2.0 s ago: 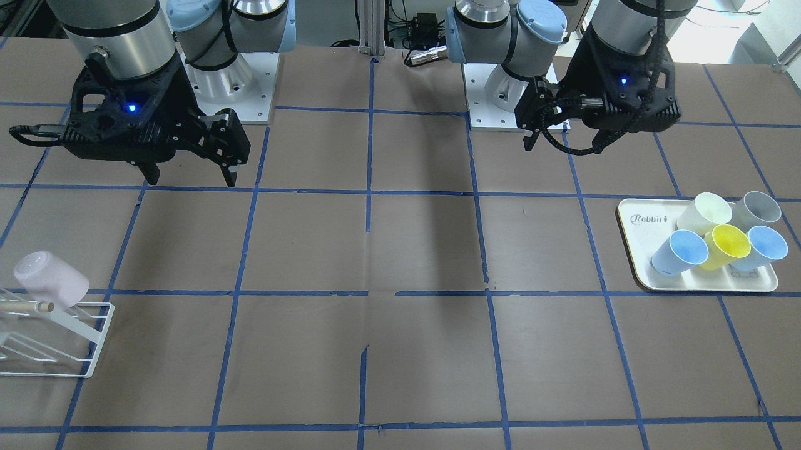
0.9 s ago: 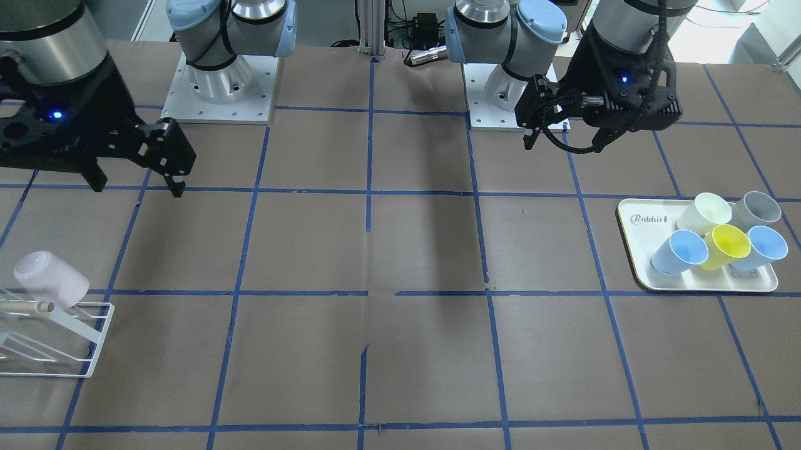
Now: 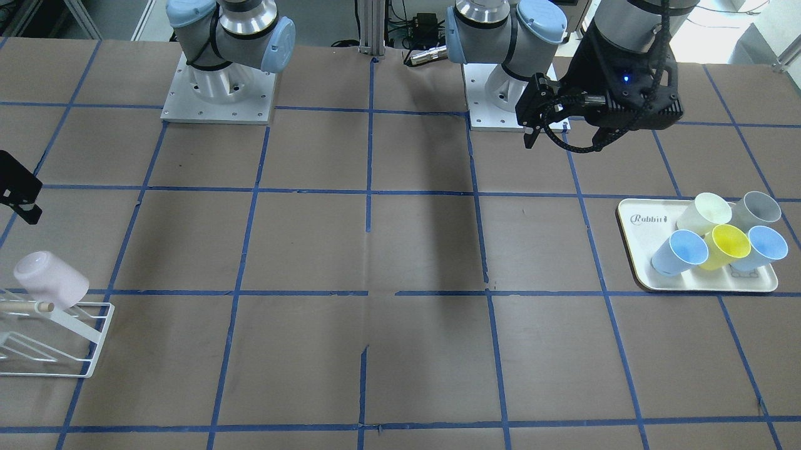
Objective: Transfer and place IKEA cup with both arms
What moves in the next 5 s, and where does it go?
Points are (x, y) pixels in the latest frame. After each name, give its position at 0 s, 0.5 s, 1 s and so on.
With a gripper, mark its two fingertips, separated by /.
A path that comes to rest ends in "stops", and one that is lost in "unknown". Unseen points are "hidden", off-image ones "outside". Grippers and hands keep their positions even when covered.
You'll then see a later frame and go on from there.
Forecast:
pale pink cup: (51, 278) (51, 278) (51, 278) (52, 278) (53, 278) (54, 279) (64, 259) (80, 223) (97, 187) (167, 142) (257, 100)
robot's left gripper: (592, 147)/(530, 145) (593, 148)/(531, 146) (593, 149)/(531, 146) (593, 149)/(531, 146) (592, 149)/(530, 146) (592, 149)/(530, 146) (592, 149)/(530, 146) (594, 149)/(532, 146) (590, 150)/(529, 146) (587, 146)/(541, 133) (542, 149)/(518, 125)
robot's right gripper: (38, 216)/outside (36, 235)/outside (66, 244)/(8, 250) (71, 255)/(15, 262) (75, 262)/(20, 269) (73, 267)/(30, 272) (60, 265)/(19, 271) (32, 222)/outside (78, 166)/(36, 177) (183, 120)/(156, 144) (274, 70)/(258, 106)

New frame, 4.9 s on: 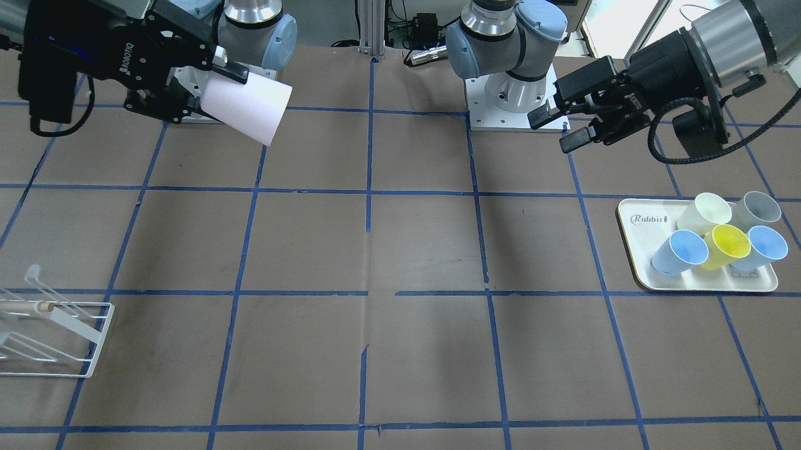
pale pink cup: (247, 104) (297, 87) (348, 70) (363, 65) (363, 65) (364, 65) (363, 67) (366, 67) (364, 56) (410, 80) (482, 123)
robot's left gripper: (559, 146)/(530, 124) (482, 154)/(477, 123) (435, 137)/(441, 98) (395, 121)/(400, 76) (382, 108)/(384, 61) (376, 102)/(376, 65) (371, 92)/(371, 69) (369, 81)/(369, 77) (370, 73)/(370, 71) (407, 95)/(406, 94) (470, 131)/(470, 131)
robot's right gripper: (252, 79)/(235, 113) (343, 40)/(332, 82) (358, 36)/(352, 79) (359, 38)/(354, 80) (359, 38)/(354, 80) (359, 39)/(354, 80) (359, 39)/(353, 82) (355, 33)/(349, 86) (352, 28)/(345, 87) (334, 24)/(321, 83) (290, 74)/(255, 113)

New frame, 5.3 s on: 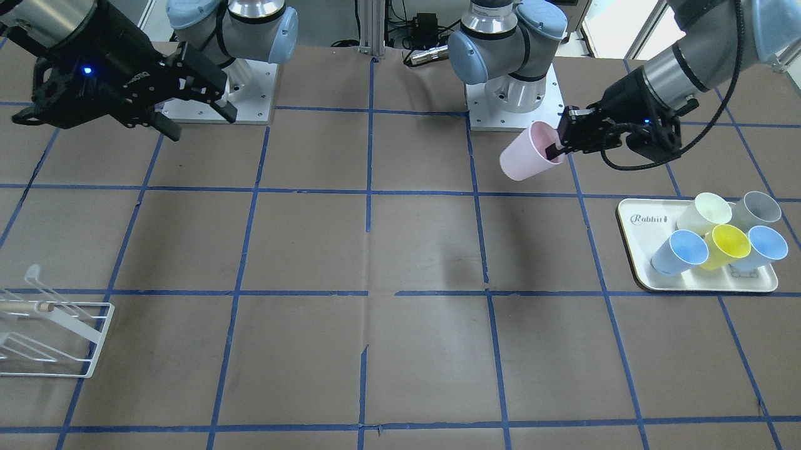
pale pink cup: (529, 151) (594, 171) (643, 188) (652, 201) (656, 207) stops
robot's left gripper: (544, 156)/(543, 156) (631, 173)/(630, 172) (666, 196)/(665, 196) (673, 211)/(672, 211) (675, 213)/(674, 212) (671, 217)/(670, 216) (677, 222)/(659, 215) (689, 221)/(667, 213) (715, 210)/(676, 197) (706, 205)/(657, 194) (635, 185)/(579, 182)
robot's right gripper: (237, 117)/(187, 133) (179, 159)/(119, 150) (208, 190)/(146, 178) (227, 197)/(165, 190) (232, 195)/(170, 190) stops

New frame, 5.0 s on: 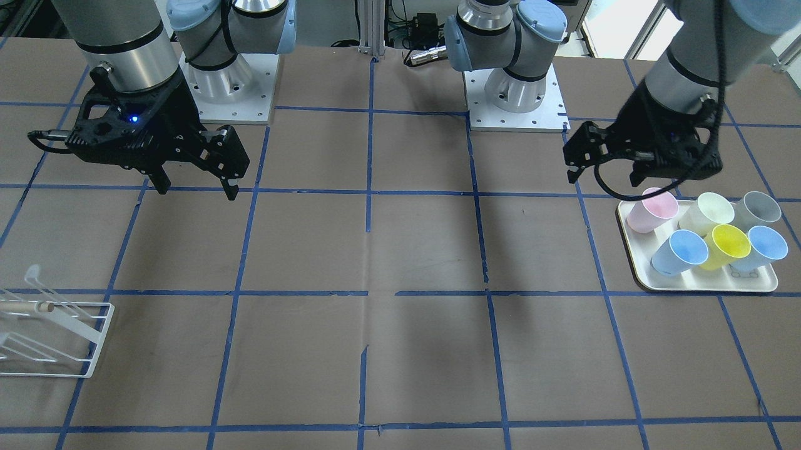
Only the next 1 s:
robot's left gripper: (630, 182)/(573, 179) (602, 156)/(541, 154) (614, 156)/(555, 154)

